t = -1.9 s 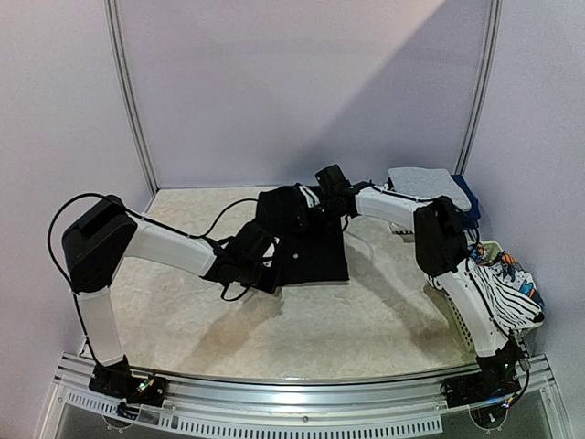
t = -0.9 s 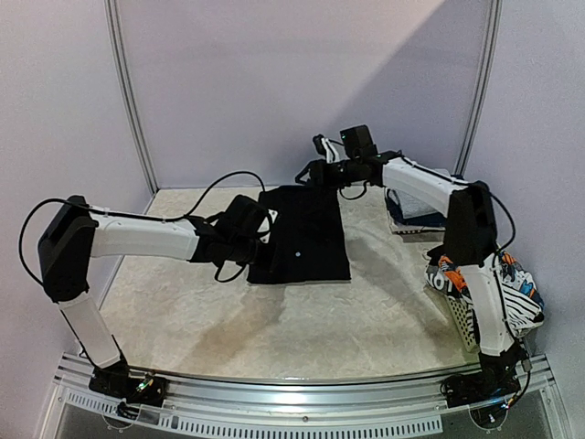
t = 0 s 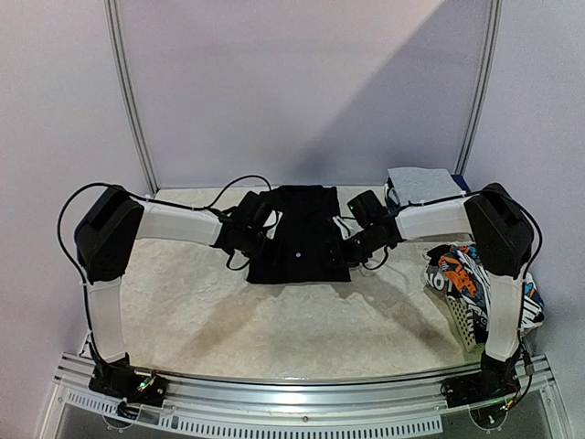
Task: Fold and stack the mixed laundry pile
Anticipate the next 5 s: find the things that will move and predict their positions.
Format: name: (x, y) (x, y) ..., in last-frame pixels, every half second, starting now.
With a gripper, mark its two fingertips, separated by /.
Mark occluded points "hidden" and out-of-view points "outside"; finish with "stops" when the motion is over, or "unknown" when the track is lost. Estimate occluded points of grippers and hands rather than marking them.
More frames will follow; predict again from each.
black buttoned shirt: (299, 236) (299, 241) (298, 246) (298, 249) (298, 249) (298, 249) (298, 249) (298, 249) (298, 249) (299, 247) (297, 252)
robot's left gripper: (277, 255)/(283, 256) (272, 274)/(276, 275) (251, 264)/(263, 268) (261, 246)/(271, 250) (252, 252)/(262, 256) (233, 217)/(265, 234) (271, 240)/(284, 274) (291, 287)/(291, 314) (295, 287)/(296, 306) (298, 286)/(297, 297) (296, 295)/(296, 296)
robot's right gripper: (322, 265)/(328, 265) (326, 278)/(332, 278) (321, 273)/(333, 271) (319, 253)/(329, 253) (326, 257)/(334, 258) (333, 224)/(349, 224) (347, 229)/(376, 230) (357, 240)/(386, 242) (362, 243)/(391, 245) (361, 244)/(390, 246) (352, 240)/(379, 241)

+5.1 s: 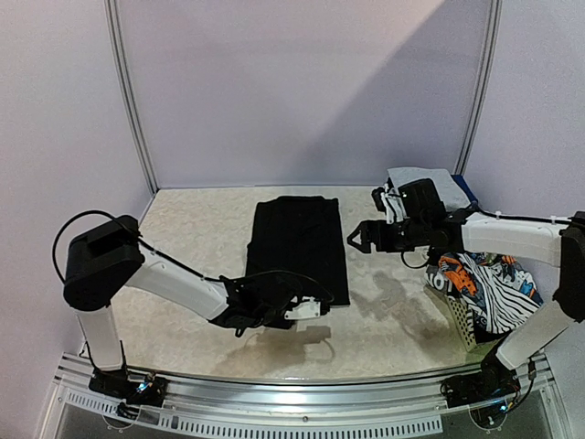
black buttoned shirt: (296, 253) (294, 287) (296, 303) (293, 302) (291, 301) (292, 300) (297, 300) (304, 293) (302, 289) (301, 285) (301, 283)
robot's left gripper: (294, 300)/(294, 301) (290, 338)/(290, 339) (287, 343)/(287, 344) (286, 322)/(286, 323) (285, 297)/(285, 298) (291, 273)/(291, 274) (303, 265)/(303, 265) (311, 253)/(311, 253) (310, 256)/(310, 256) (295, 222)/(302, 247) (262, 196)/(280, 213)
robot's right gripper: (348, 241)/(373, 241) (310, 263)/(321, 261) (303, 298)/(305, 297) (309, 336)/(309, 336) (313, 317)/(314, 316) (331, 335)/(332, 335) (368, 307)/(378, 305) (390, 294)/(399, 293) (393, 292)/(401, 292) (388, 291)/(396, 291) (359, 268)/(367, 268)

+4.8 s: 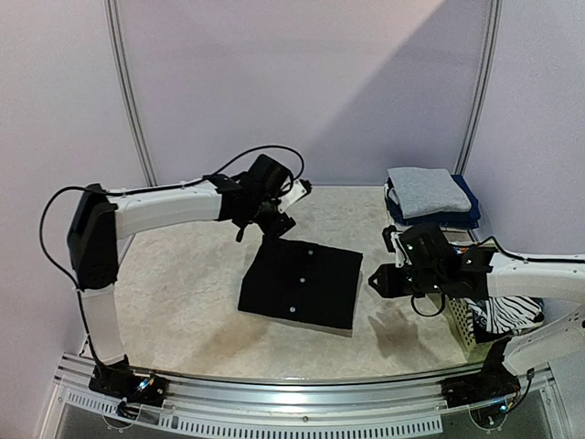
robot's left gripper: (271, 205)/(286, 226) (262, 226)/(279, 238) (259, 261)/(276, 270) (250, 268)/(269, 279) (272, 256)/(286, 287) (299, 285)/(297, 317) (314, 302)/(310, 327) (319, 310)/(319, 311) (316, 294)/(316, 295) stops
robot's right gripper: (370, 281)/(378, 280) (350, 253)/(359, 253) (341, 261)/(345, 262) (336, 258)/(344, 259) (353, 241)/(375, 243) (369, 249)/(398, 253) (375, 253)/(403, 257) (375, 255)/(403, 260) (353, 260)/(375, 272) (339, 267)/(356, 284) (332, 266)/(344, 284)

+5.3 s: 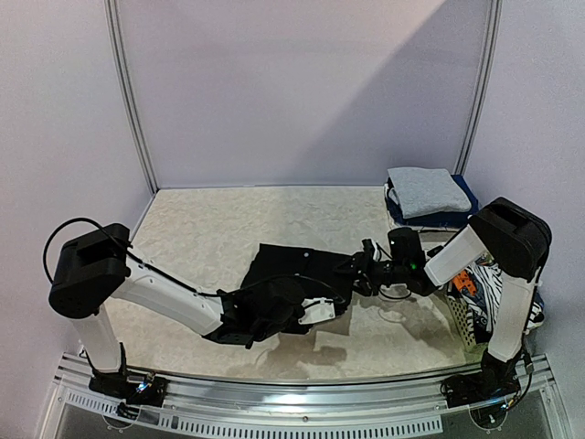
black buttoned shirt: (297, 283) (298, 282) (300, 281) (306, 276) (332, 247) (358, 217) (384, 187) (395, 179) (411, 169) (423, 169) (427, 177)
robot's left gripper: (314, 296)/(314, 297) (305, 281)/(315, 320) (285, 287)/(289, 294) (256, 294)/(271, 309) (213, 273)/(244, 292) (201, 268)/(233, 284) (204, 271)/(236, 288) (208, 274)/(239, 292) (210, 274)/(241, 292) (213, 278)/(243, 297) (214, 277)/(244, 297)
robot's right gripper: (334, 270)/(341, 282) (335, 271)/(335, 271) (337, 274)/(338, 274) (340, 264)/(341, 264) (352, 235)/(353, 235) (374, 189)/(374, 188) (392, 160)/(393, 160) (406, 153)/(407, 153) (425, 138)/(425, 137) (440, 138)/(441, 138) (444, 150)/(445, 149)

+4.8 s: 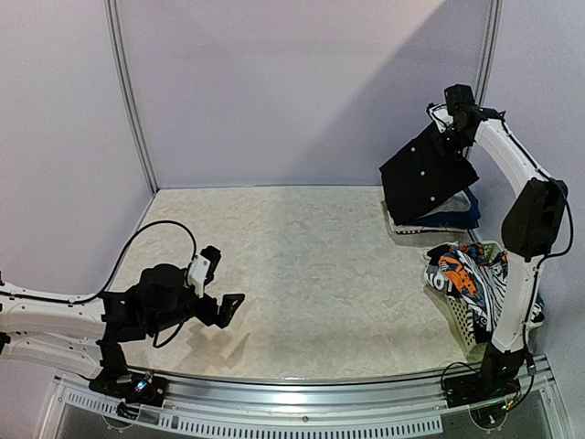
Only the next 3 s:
black buttoned shirt: (427, 174) (428, 180) (431, 183) stops
robot's left gripper: (213, 278)/(244, 297) (215, 277)/(245, 296) (214, 276)/(245, 296) (214, 276)/(244, 295) (213, 268)/(245, 286) (212, 251)/(247, 267) (205, 236)/(242, 253)
robot's right gripper: (444, 145)/(445, 145) (450, 157)/(450, 157) (453, 172)/(455, 171) (453, 175)/(477, 162) (447, 149)/(475, 142) (405, 135)/(437, 135) (388, 206)/(416, 202)

